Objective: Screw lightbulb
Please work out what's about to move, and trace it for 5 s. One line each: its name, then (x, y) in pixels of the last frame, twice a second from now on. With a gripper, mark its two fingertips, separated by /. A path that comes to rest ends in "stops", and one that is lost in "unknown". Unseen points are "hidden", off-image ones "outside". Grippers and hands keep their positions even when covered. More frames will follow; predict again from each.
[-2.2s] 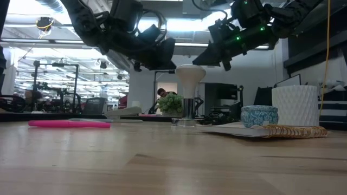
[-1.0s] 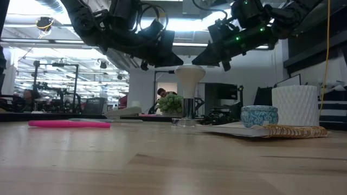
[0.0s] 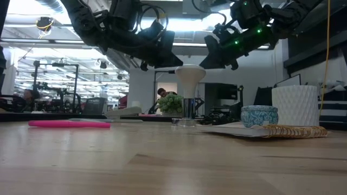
white lightbulb: (190, 81) (190, 81) (189, 81) (189, 82) (188, 81) (188, 81) (188, 81) (188, 81) (186, 81) (184, 82) (183, 82)
chrome lamp socket base: (188, 114) (188, 114) (188, 114) (187, 114) (187, 114) (187, 114) (187, 114) (186, 114) (185, 114) (183, 114) (181, 114)
robot's left gripper: (181, 64)/(181, 64) (184, 60)/(184, 60) (179, 67)/(179, 67) (175, 69)/(175, 69) (174, 68)/(174, 68) (181, 56)/(181, 56) (180, 65)/(180, 65) (179, 65)/(179, 65) (184, 59)/(184, 59) (178, 65)/(178, 65) (171, 71)/(171, 71)
robot's right gripper: (199, 68)/(199, 68) (199, 68)/(199, 68) (198, 68)/(198, 68) (196, 68)/(196, 68) (193, 63)/(194, 63) (193, 62)/(193, 62) (197, 61)/(197, 61) (200, 69)/(200, 69) (200, 69)/(200, 69) (200, 70)/(200, 70) (197, 71)/(197, 71)

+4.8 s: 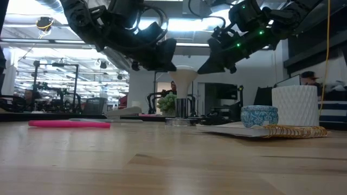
robot's left gripper: (175, 69)/(175, 69) (172, 71)/(172, 71) (173, 73)/(173, 73) (172, 77)/(172, 77) (173, 76)/(173, 76) (168, 31)/(168, 31) outside outside outside (137, 19)/(137, 19) (147, 50)/(147, 50)
robot's right gripper: (198, 72)/(199, 72) (202, 80)/(202, 80) (210, 91)/(210, 91) (210, 91)/(210, 91) (210, 90)/(210, 91) (207, 62)/(207, 62) outside outside outside outside/(247, 0) (219, 60)/(219, 60)

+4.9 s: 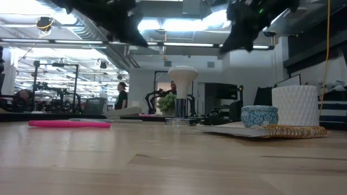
robot's left gripper: (147, 45)/(147, 45) (150, 59)/(150, 59) (151, 58)/(151, 58) (157, 50)/(157, 50) (161, 67)/(161, 67) (162, 62)/(162, 62) (166, 61)/(166, 61) (168, 75)/(168, 75) (170, 72)/(170, 72) (171, 72)/(171, 72) (174, 70)/(174, 70)
robot's right gripper: (222, 49)/(222, 50) (217, 92)/(217, 92) (215, 83)/(215, 83) (215, 59)/(215, 59) (236, 32)/(236, 32) (216, 40)/(216, 40) (202, 61)/(202, 61) (200, 64)/(201, 64) (198, 63)/(198, 63) (197, 67)/(197, 67) (198, 69)/(199, 69)

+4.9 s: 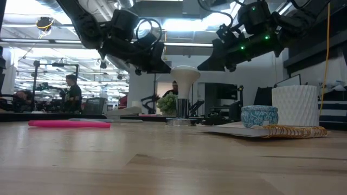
chrome lamp socket base: (182, 114) (183, 114) (183, 114) (183, 114) (183, 114) (183, 114) (187, 114) (186, 114) (185, 114) (185, 114) (190, 114)
robot's left gripper: (173, 71)/(173, 71) (176, 71)/(176, 71) (181, 67)/(181, 67) (175, 50)/(175, 50) (172, 70)/(172, 70) (175, 70)/(175, 70) (183, 67)/(183, 67) (185, 46)/(185, 46) (172, 69)/(172, 69) (175, 75)/(175, 75) (180, 74)/(180, 74)
robot's right gripper: (198, 69)/(199, 69) (202, 72)/(202, 72) (202, 71)/(202, 71) (201, 48)/(201, 49) (196, 64)/(196, 64) (200, 70)/(200, 70) (202, 70)/(203, 70) (202, 54)/(202, 54) (197, 65)/(197, 65) (200, 70)/(200, 70) (205, 71)/(205, 71)

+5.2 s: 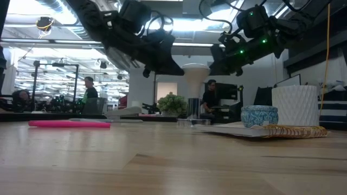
robot's left gripper: (182, 73)/(182, 73) (186, 64)/(186, 64) (181, 45)/(181, 45) (179, 66)/(179, 66) (181, 66)/(181, 66) (185, 64)/(185, 64) (189, 59)/(189, 59) (189, 55)/(189, 55) (187, 48)/(187, 47) (178, 64)/(178, 64) (181, 71)/(181, 71)
robot's right gripper: (204, 73)/(204, 73) (202, 70)/(202, 70) (205, 48)/(205, 48) (208, 55)/(208, 55) (208, 72)/(209, 72) (211, 73)/(211, 73) (206, 73)/(206, 74) (206, 74)/(207, 74) (211, 60)/(211, 60) (208, 58)/(208, 58) (204, 63)/(204, 63)

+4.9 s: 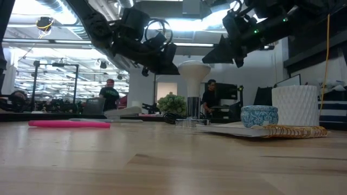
robot's left gripper: (180, 72)/(180, 72) (184, 70)/(184, 70) (184, 72)/(184, 72) (184, 75)/(184, 75) (185, 76)/(185, 76) (188, 73)/(188, 73) (187, 74)/(187, 74) (179, 88)/(179, 88) (174, 84)/(174, 84) (179, 73)/(179, 73) (183, 72)/(183, 72)
robot's right gripper: (203, 61)/(203, 61) (206, 67)/(207, 67) (208, 68)/(209, 68) (212, 69)/(212, 69) (212, 69)/(212, 70) (209, 70)/(210, 71) (208, 66)/(208, 66) (212, 74)/(212, 74) (217, 58)/(217, 58) (209, 58)/(209, 58) (207, 66)/(207, 66)

